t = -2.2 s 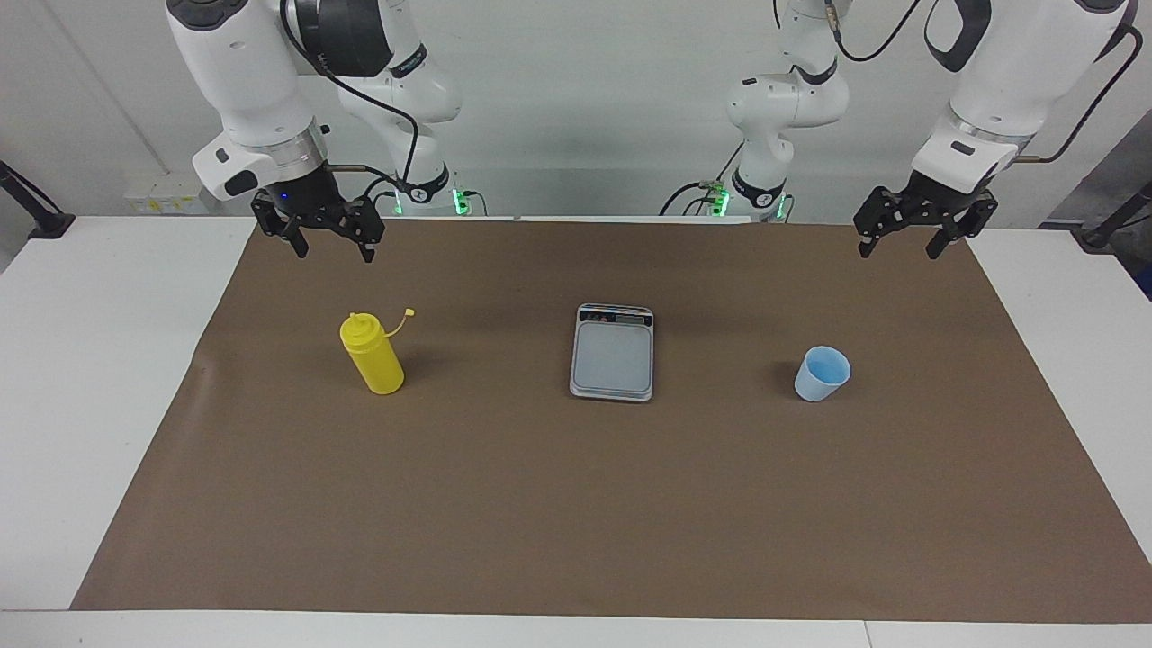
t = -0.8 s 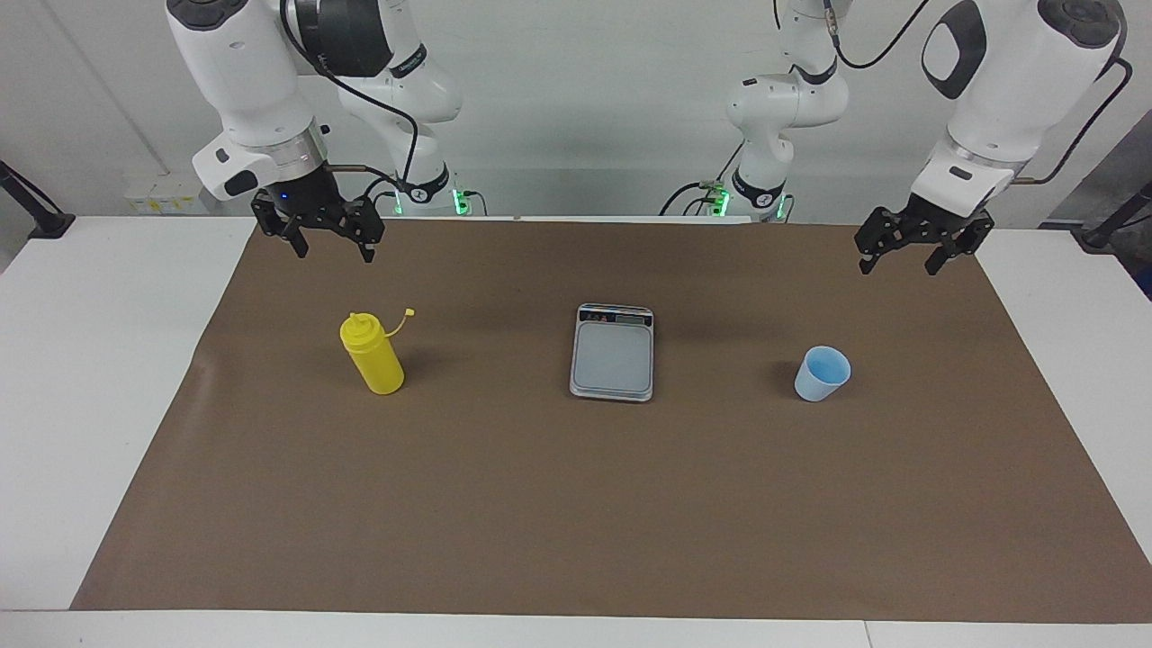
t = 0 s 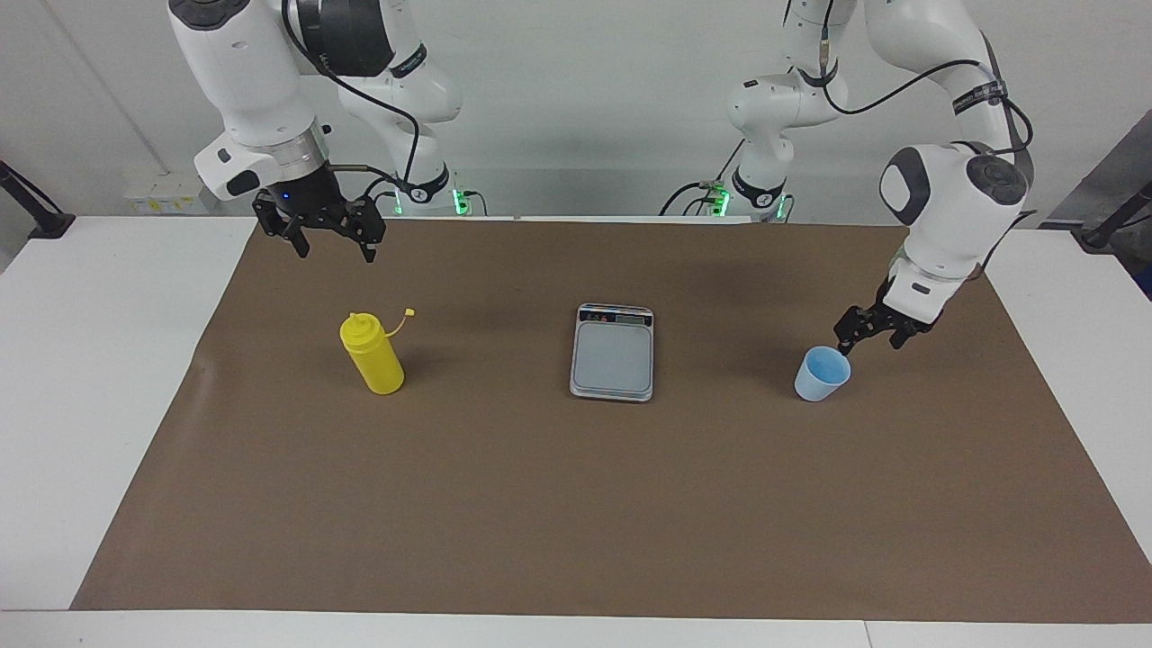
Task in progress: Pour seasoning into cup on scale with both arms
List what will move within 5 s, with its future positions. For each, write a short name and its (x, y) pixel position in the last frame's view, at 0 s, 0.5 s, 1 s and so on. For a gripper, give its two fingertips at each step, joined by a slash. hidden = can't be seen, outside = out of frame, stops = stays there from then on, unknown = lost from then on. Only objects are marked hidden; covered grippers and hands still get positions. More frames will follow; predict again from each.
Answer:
blue plastic cup: (823, 373) (823, 373) (823, 373) (823, 374) (835, 360) (750, 344) (664, 334) (621, 340) (614, 350) stops
robot's left gripper: (847, 351)/(896, 344) (834, 366)/(879, 357) (827, 377)/(864, 368) (836, 376)/(838, 376) (858, 362)/(860, 362) (777, 349)/(779, 349) (670, 334)/(672, 333) (635, 346)/(637, 345) (629, 353)/(630, 353) (617, 355)/(648, 353) (680, 347)/(734, 341)

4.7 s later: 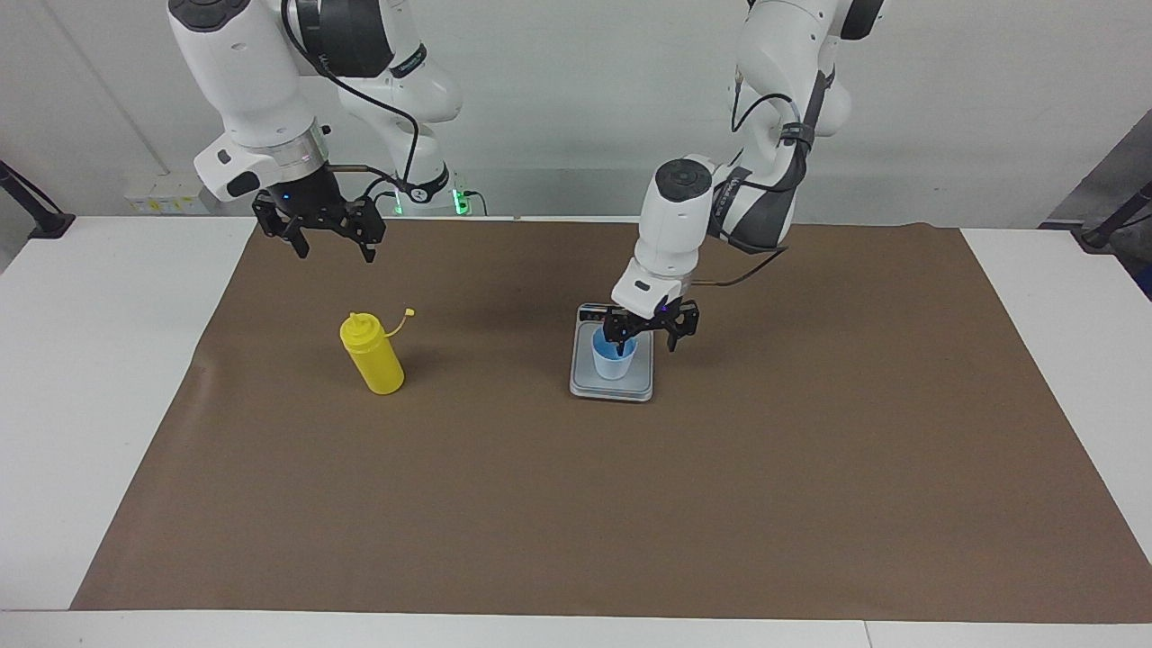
yellow squeeze bottle: (373, 355) (373, 355) (373, 355) (373, 355) (373, 355) (373, 355) (379, 356) (396, 360) (456, 359) (485, 353) (492, 340)
robot's left gripper: (622, 353)/(668, 349) (731, 340)/(787, 335) (835, 303)/(896, 302) (871, 267)/(933, 269) (871, 252)/(933, 255) stops
robot's right gripper: (306, 253)/(368, 258) (297, 256)/(361, 256) (280, 273)/(341, 255) (274, 308)/(325, 274) (295, 340)/(332, 300) (325, 364)/(356, 322) (363, 386)/(392, 344) (398, 386)/(416, 357) (460, 392)/(478, 364) (476, 383)/(490, 359) (484, 365)/(493, 342)

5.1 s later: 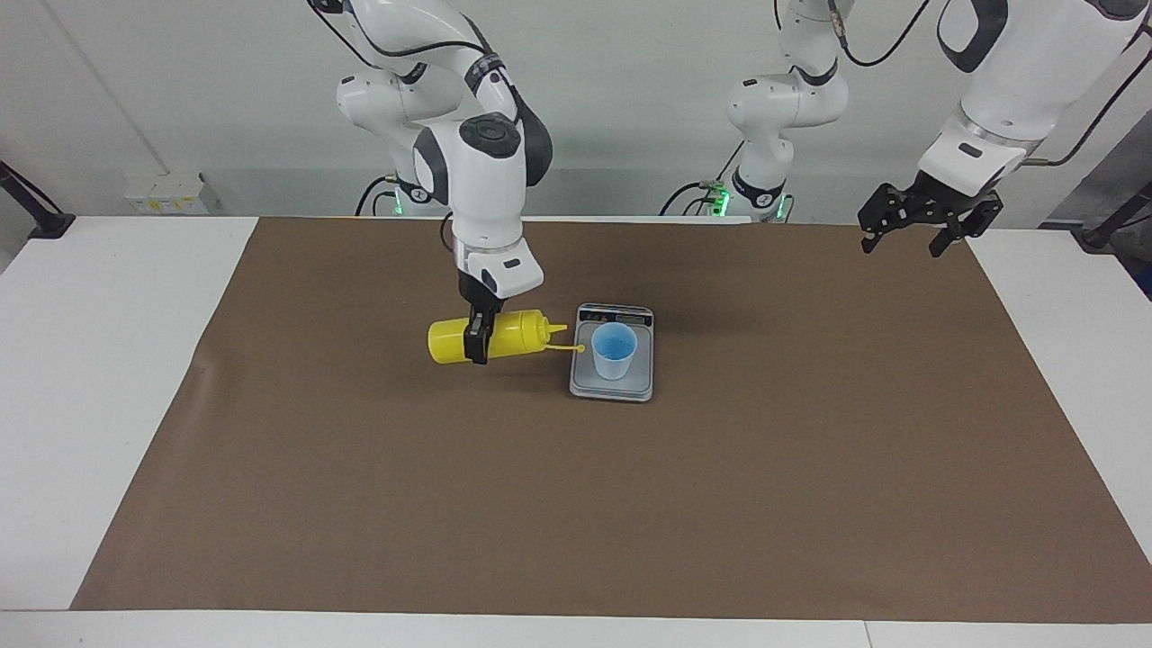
yellow squeeze bottle: (493, 337) (489, 344) (520, 353) (540, 355) (546, 357) (549, 360) (549, 358) (522, 355) (471, 349) (440, 353) (419, 360)
robot's right gripper: (479, 364)/(487, 341) (475, 370)/(476, 349) (519, 380)/(508, 361) (545, 379)/(528, 362) (552, 378)/(534, 361) (556, 386)/(537, 370) (554, 385)/(535, 372) (521, 384)/(514, 367) (459, 378)/(470, 355) (428, 381)/(445, 355) (417, 391)/(435, 364)

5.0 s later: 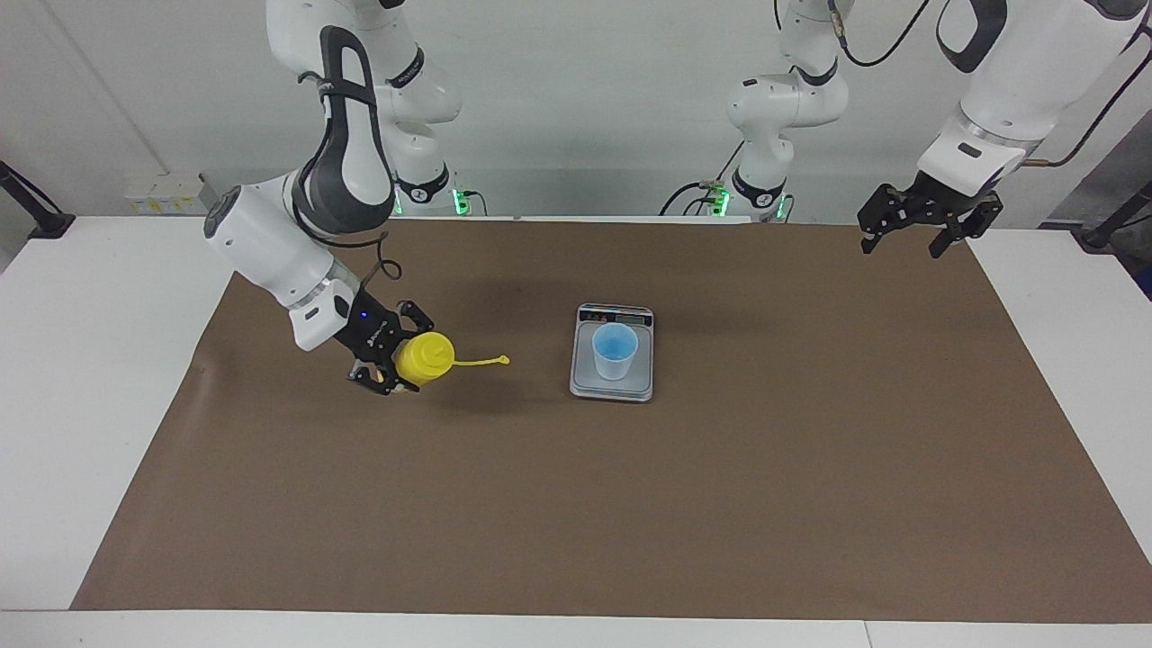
yellow squeeze bottle: (419, 360) (410, 364) (403, 368) (400, 371) (394, 369) stops
robot's right gripper: (417, 391)/(434, 364) (412, 394)/(429, 368) (410, 396)/(429, 373) (386, 401)/(420, 361) (369, 391)/(402, 351) (328, 379)/(359, 341) (265, 374)/(302, 337) (262, 343)/(307, 305) (314, 317)/(373, 287) (310, 278)/(378, 271) (323, 264)/(386, 269)

